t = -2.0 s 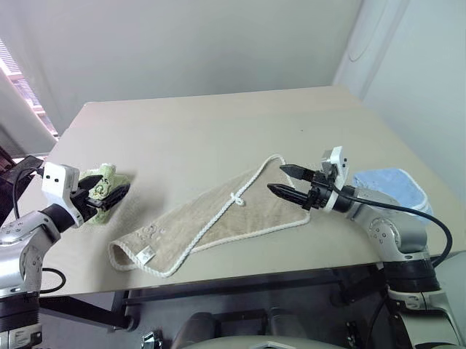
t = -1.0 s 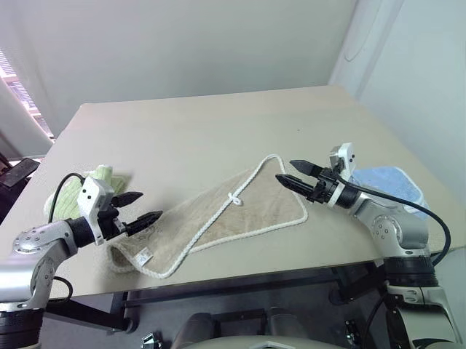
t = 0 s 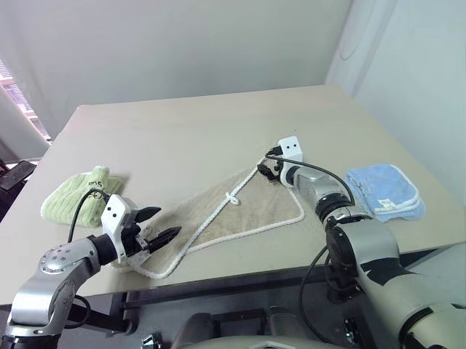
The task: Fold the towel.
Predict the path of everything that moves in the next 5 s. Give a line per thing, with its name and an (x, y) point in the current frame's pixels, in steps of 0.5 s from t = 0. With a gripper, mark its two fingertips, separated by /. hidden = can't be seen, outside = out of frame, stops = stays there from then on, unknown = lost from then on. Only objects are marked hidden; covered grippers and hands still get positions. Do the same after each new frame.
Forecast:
beige towel with white trim: (217, 218) (217, 218) (217, 218) (216, 220) (215, 222) (214, 223) (214, 223) (215, 223) (218, 215) (220, 194) (217, 173)
left gripper: (162, 209)/(181, 228) (160, 208)/(182, 227) (158, 206)/(180, 226) (159, 205)/(179, 224) (159, 203)/(179, 223) (158, 203)/(177, 223) (151, 208)/(170, 227) (144, 211)/(164, 231) (136, 213)/(155, 235) (138, 238)/(155, 265) (149, 241)/(164, 269)
right gripper: (268, 155)/(257, 167) (262, 157)/(259, 173) (266, 160)/(266, 176) (279, 168)/(277, 177) (292, 176)/(288, 178) (295, 174)/(288, 178) (290, 175)/(285, 179) (285, 175)/(282, 179) (279, 151)/(277, 154) (273, 111)/(272, 113) (265, 70)/(263, 73)

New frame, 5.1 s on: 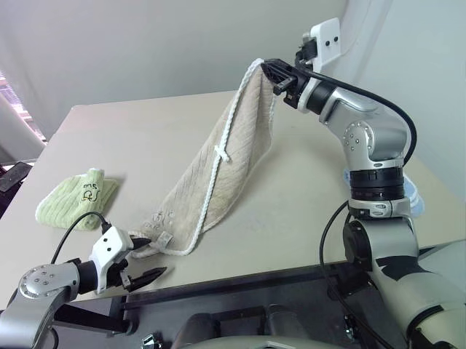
beige towel with white trim: (216, 169) (216, 158) (215, 158) (215, 159) (213, 161) (213, 166) (216, 174) (216, 173) (217, 175) (216, 180) (202, 173)
left gripper: (151, 241)/(167, 268) (173, 222)/(188, 249) (187, 232)/(201, 260) (183, 235)/(194, 249) (168, 229)/(174, 235) (162, 227)/(166, 232) (171, 233)/(176, 241) (184, 233)/(188, 243) (180, 235)/(185, 244) (170, 238)/(173, 241) (114, 147)/(115, 149)
right gripper: (263, 62)/(261, 65) (255, 49)/(253, 52) (253, 49)/(250, 52) (253, 50)/(251, 53) (256, 59)/(254, 62) (258, 69)/(256, 72) (257, 76)/(255, 79) (256, 77)/(253, 80) (256, 84)/(254, 87) (256, 84)/(253, 87) (277, 79)/(275, 81)

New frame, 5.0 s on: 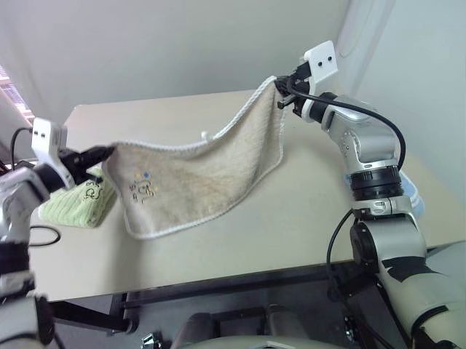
beige towel with white trim: (202, 173) (218, 124) (219, 148) (211, 198) (208, 219) (208, 223) (206, 225) (204, 225) (204, 224) (203, 220) (196, 216)
left gripper: (114, 147)/(115, 149) (130, 96)/(131, 99) (129, 151)/(130, 154) (111, 211)/(112, 214) (102, 249)/(104, 252) (108, 243)/(109, 245) (114, 244)/(116, 247) (116, 242)/(118, 245) (116, 240)/(118, 243) (104, 239)/(106, 242) (106, 215)/(107, 218)
right gripper: (277, 79)/(275, 81) (299, 69)/(297, 72) (305, 119)/(304, 122) (308, 193)/(307, 196) (318, 223)/(318, 226) (311, 226)/(310, 234) (301, 242)/(301, 258) (299, 240)/(299, 254) (297, 235)/(296, 241) (305, 225)/(302, 231) (293, 200)/(290, 205)

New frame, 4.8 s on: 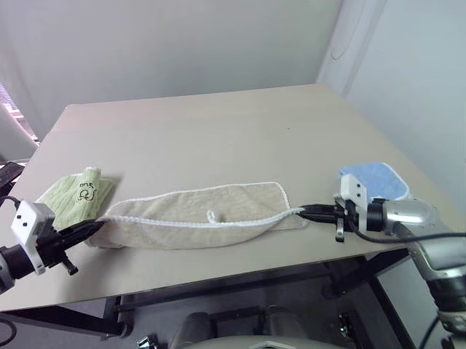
beige towel with white trim: (197, 218) (195, 212) (194, 208) (194, 208) (194, 208) (194, 208) (194, 208) (193, 208) (198, 209) (232, 215) (234, 217)
left gripper: (103, 220)/(104, 223) (111, 207)/(112, 210) (119, 197)/(120, 200) (110, 176)/(125, 184) (115, 156)/(138, 171) (156, 192)/(172, 211) (161, 194)/(177, 213) (158, 195)/(174, 213) stops
right gripper: (299, 207)/(296, 213) (283, 189)/(280, 194) (269, 174)/(265, 179) (276, 157)/(262, 167) (268, 164)/(261, 166) (274, 201)/(270, 186) (269, 212)/(263, 193) (277, 205)/(270, 187) (284, 197)/(281, 194) (321, 203)/(318, 200) (299, 195)/(297, 192)

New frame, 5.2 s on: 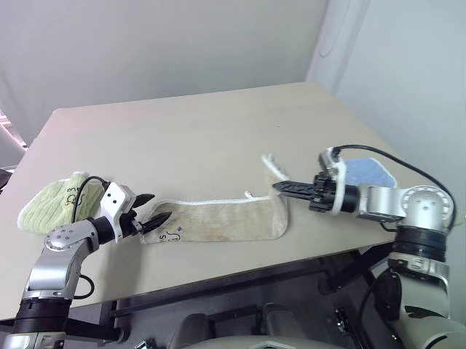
beige towel with white trim: (226, 216) (219, 217) stops
left gripper: (155, 196)/(173, 212) (155, 197)/(173, 213) (154, 198)/(172, 214) (153, 197)/(171, 214) (161, 192)/(177, 206) (214, 182)/(219, 189) (244, 221)/(246, 224) (236, 217)/(239, 224) (192, 186)/(203, 204) (157, 210)/(160, 208) (146, 237)/(151, 233)
right gripper: (275, 188)/(272, 185) (248, 213)/(245, 211) (242, 224)/(240, 223) (237, 229)/(234, 231) (248, 204)/(240, 216) (258, 184)/(254, 194) (249, 205)/(248, 207) (249, 203)/(246, 208) (247, 180)/(239, 195) (233, 193)/(229, 205) (226, 199)/(221, 209)

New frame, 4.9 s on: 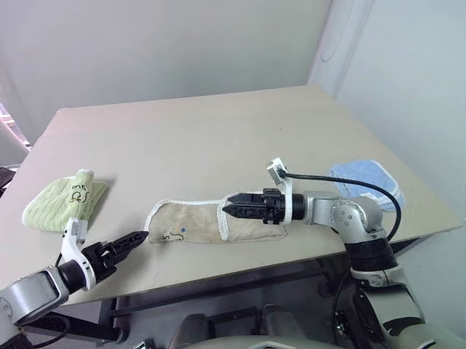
beige towel with white trim: (217, 220) (219, 221) (221, 221) (221, 220) (223, 220) (238, 218) (253, 217) (253, 217) (253, 216) (252, 213) (253, 212)
left gripper: (145, 236)/(149, 233) (150, 239)/(158, 228) (157, 242)/(165, 222) (163, 233)/(165, 228) (168, 220)/(170, 217) (213, 222)/(214, 222) (257, 224)/(258, 227) (263, 217)/(267, 227) (267, 211)/(276, 230) (258, 188)/(263, 207) (237, 190)/(243, 208)
right gripper: (227, 198)/(222, 209) (227, 199)/(221, 208) (229, 199)/(222, 207) (233, 194)/(224, 204) (242, 196)/(236, 209) (269, 197)/(260, 208) (296, 198)/(285, 207) (301, 197)/(288, 206) (302, 196)/(288, 204) (299, 195)/(286, 204) (285, 184)/(274, 193)

